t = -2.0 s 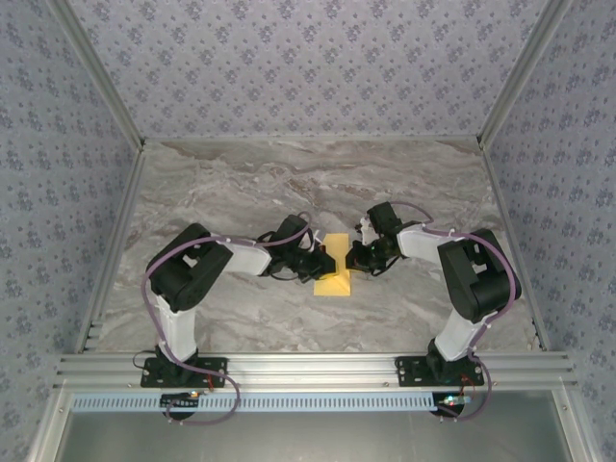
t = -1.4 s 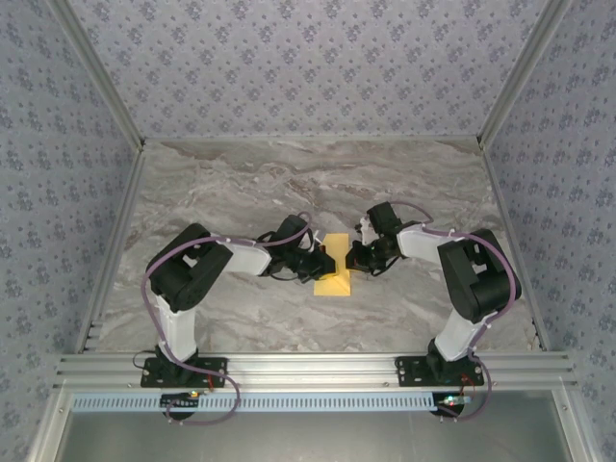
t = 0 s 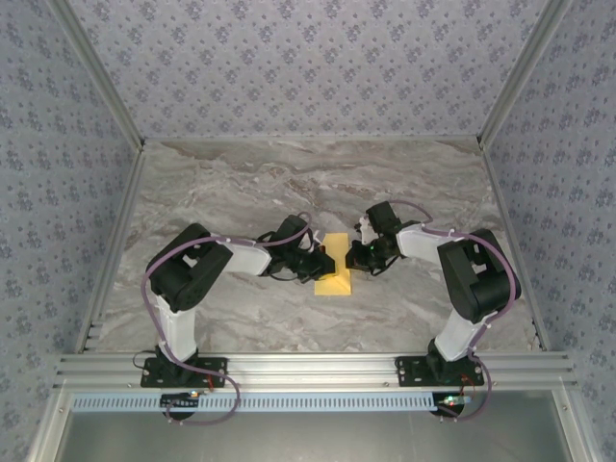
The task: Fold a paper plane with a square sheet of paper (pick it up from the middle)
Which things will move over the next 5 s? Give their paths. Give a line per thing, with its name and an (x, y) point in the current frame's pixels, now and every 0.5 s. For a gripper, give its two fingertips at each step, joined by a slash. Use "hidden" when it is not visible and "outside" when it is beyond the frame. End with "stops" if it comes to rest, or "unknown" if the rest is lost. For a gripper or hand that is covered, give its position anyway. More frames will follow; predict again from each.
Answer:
robot's right gripper: (346, 267)/(347, 267) (346, 267)/(347, 267) (346, 266)/(347, 267) (346, 263)/(352, 264) (344, 277)/(344, 277) (342, 286)/(342, 286) (345, 286)/(345, 286) (348, 289)/(348, 289) (347, 284)/(347, 284) stops

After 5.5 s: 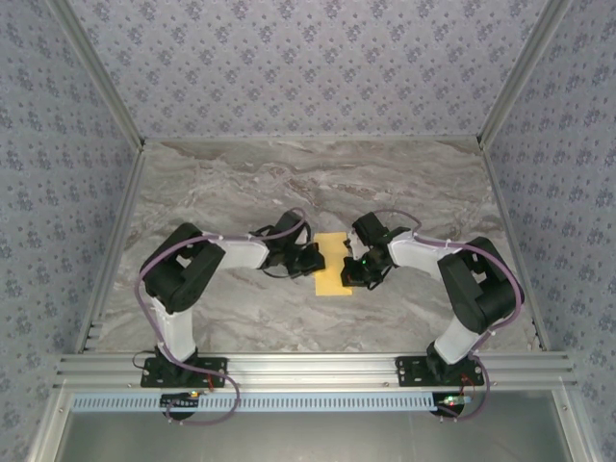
robot's left gripper: (323, 268)/(323, 268) (312, 252)/(312, 252) (326, 272)/(326, 272) (326, 271)/(326, 271) (326, 267)/(327, 266) (325, 268)/(325, 268) (324, 268)/(324, 267) (324, 268)/(324, 268) (324, 268)/(324, 268) (322, 256)/(336, 252) (296, 268)/(322, 257)
robot's right gripper: (345, 286)/(345, 286) (344, 285)/(344, 285) (344, 284)/(344, 284) (338, 278)/(338, 278) (338, 280)/(338, 280) (336, 277)/(336, 277) (336, 278)/(336, 278) (347, 288)/(347, 288) (353, 294)/(353, 294) (354, 264)/(364, 268) (345, 262)/(353, 265)

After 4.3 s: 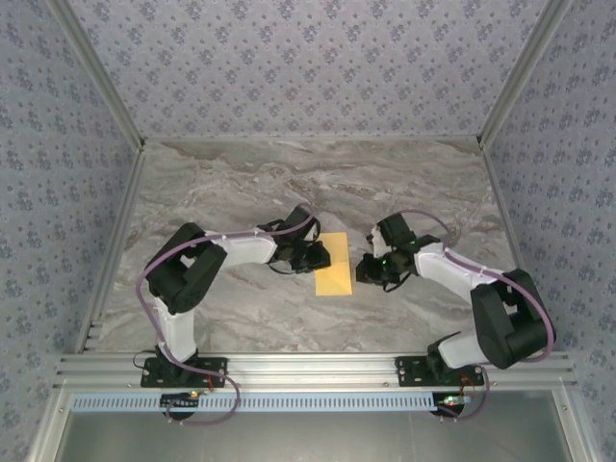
yellow paper sheet: (332, 264) (332, 264) (332, 264) (332, 264) (333, 263) (334, 262) (331, 257) (311, 247) (283, 235) (295, 244) (304, 252)
robot's left gripper: (324, 266)/(328, 265) (306, 255)/(328, 247) (297, 268)/(323, 256) (312, 271)/(332, 258) (325, 270)/(336, 262) (333, 266)/(337, 262) (332, 261)/(333, 260) (297, 226)/(298, 226) (285, 242)/(286, 243) (302, 255)/(308, 258) (323, 242)/(353, 249)
robot's right gripper: (357, 279)/(361, 280) (347, 260)/(358, 264) (344, 261)/(348, 263) (348, 259)/(348, 259) (351, 259)/(351, 259) (350, 254)/(357, 257) (362, 243)/(384, 253) (377, 243)/(407, 255) (394, 245)/(424, 262) (402, 261)/(432, 280) (401, 260)/(429, 279)

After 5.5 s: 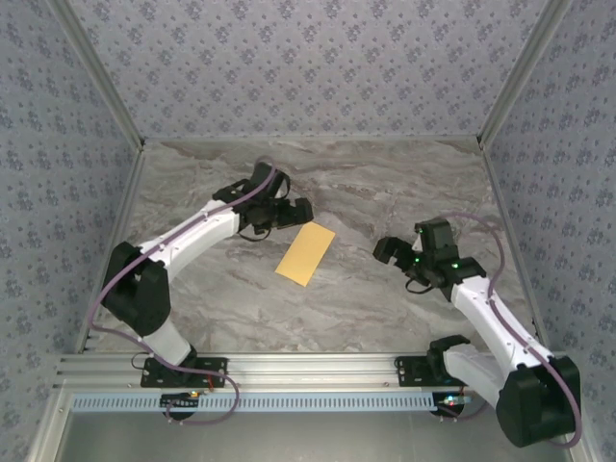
yellow paper sheet: (305, 253) (305, 253) (305, 254) (312, 261) (322, 268) (326, 271) (326, 271) stops
robot's left gripper: (276, 225)/(307, 216) (239, 240)/(268, 224) (226, 244)/(253, 225) (225, 244)/(253, 226) (253, 247)/(274, 235) (311, 261)/(315, 259) (312, 268)/(313, 268) stops
robot's right gripper: (378, 251)/(405, 267) (325, 265)/(348, 270) (283, 253)/(289, 254) (285, 261)/(290, 261) (311, 285)/(321, 283) (347, 271)/(365, 279) (353, 281)/(364, 287) (344, 291)/(355, 297) (336, 292)/(345, 297) (337, 290)/(339, 292) (328, 281)/(328, 281)

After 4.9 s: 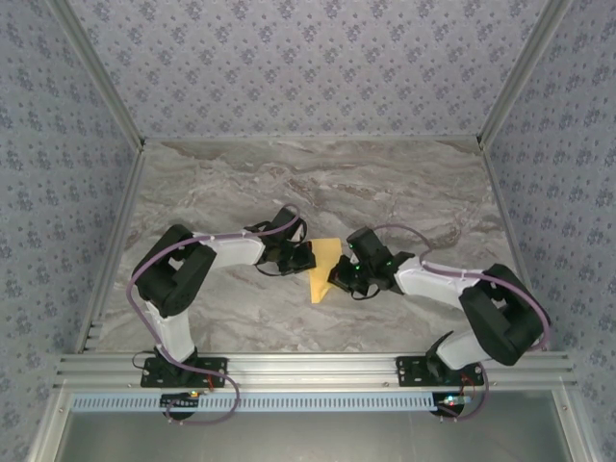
robot's left gripper: (312, 267)/(313, 267) (310, 253)/(310, 253) stops
robot's right gripper: (330, 282)/(330, 282) (325, 280)/(325, 280) (323, 279)/(323, 279) (321, 275)/(321, 275) stops

